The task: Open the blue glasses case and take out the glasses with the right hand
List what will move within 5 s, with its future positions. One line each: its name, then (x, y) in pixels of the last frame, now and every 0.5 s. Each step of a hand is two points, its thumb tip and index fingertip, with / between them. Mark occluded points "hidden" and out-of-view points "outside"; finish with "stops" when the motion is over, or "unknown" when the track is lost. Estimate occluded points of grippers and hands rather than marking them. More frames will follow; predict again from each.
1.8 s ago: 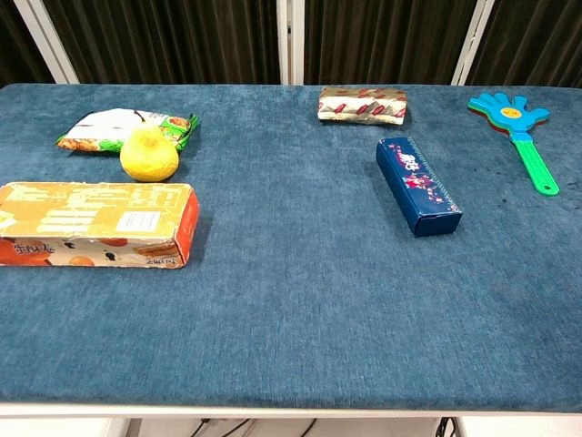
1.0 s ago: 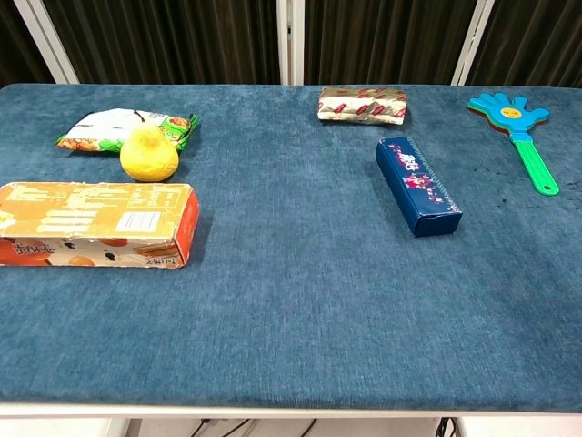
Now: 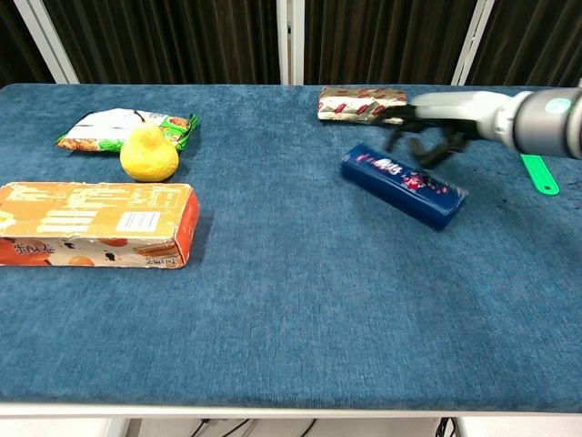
blue glasses case: (404, 187) (394, 186) (394, 186) (394, 186) (394, 186) (393, 185) (401, 181) (398, 180) (398, 180) (394, 172) (393, 169)
right robot hand: (413, 141)/(387, 151) (357, 173)/(336, 144) (403, 193)/(376, 152) (402, 189)/(382, 161) (400, 187)/(383, 163) (397, 179)/(381, 163) (417, 148)/(402, 150) (399, 145)/(378, 106) (395, 204)/(342, 125) (354, 178)/(317, 104) (406, 144)/(384, 135)

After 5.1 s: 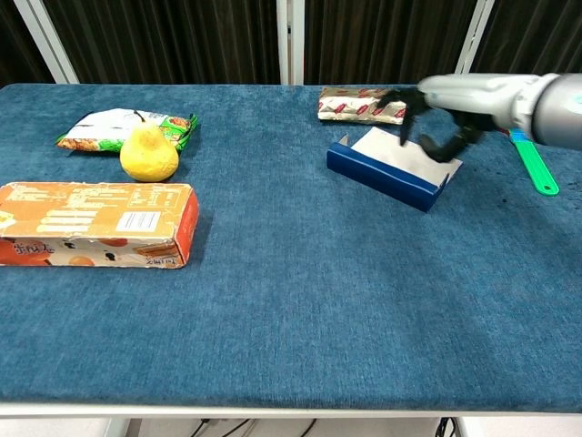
blue glasses case: (393, 169) (392, 175) (380, 199) (371, 201) (371, 201) (350, 195) (353, 190) (359, 199) (359, 199) (359, 198) (361, 193)
wire-framed glasses: hidden hidden (353, 184) (346, 187) (346, 187) (326, 179) (333, 168) (348, 176) (348, 176) (348, 174) (348, 168)
right robot hand: (422, 138)/(402, 145) (425, 174)/(404, 182) (360, 178)/(341, 192) (320, 145)/(305, 144) (363, 178)/(339, 143) (320, 168)/(308, 142) (351, 159)/(351, 145) (374, 165)/(372, 155) (358, 164)/(358, 155) (357, 162)/(356, 154) (355, 156)/(354, 147)

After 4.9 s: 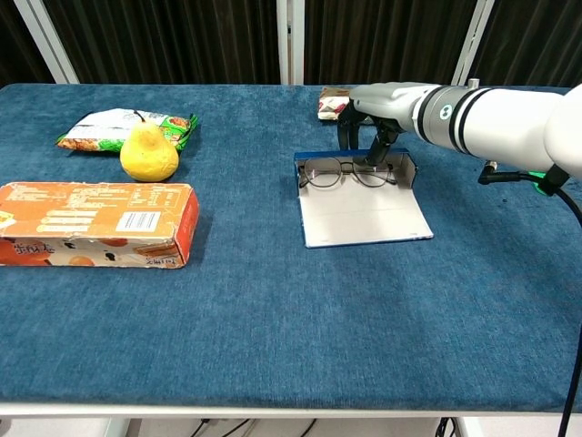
blue glasses case: (360, 197) (365, 180) (369, 168) (365, 173) (359, 178) (358, 178) (354, 178) stops
wire-framed glasses: (347, 172) (351, 154) (355, 149) (361, 176) (357, 181) (356, 181) (354, 178) (357, 185) (360, 189) (357, 181) (308, 235)
right robot hand: (355, 160)/(354, 152) (357, 140)/(355, 127) (359, 127)/(356, 111) (355, 138)/(352, 117) (358, 155)/(343, 119) (368, 172)/(351, 142) (363, 180)/(355, 168) (361, 179)/(358, 176) (363, 181)/(360, 180) (362, 172)/(358, 173) (322, 229)/(315, 227)

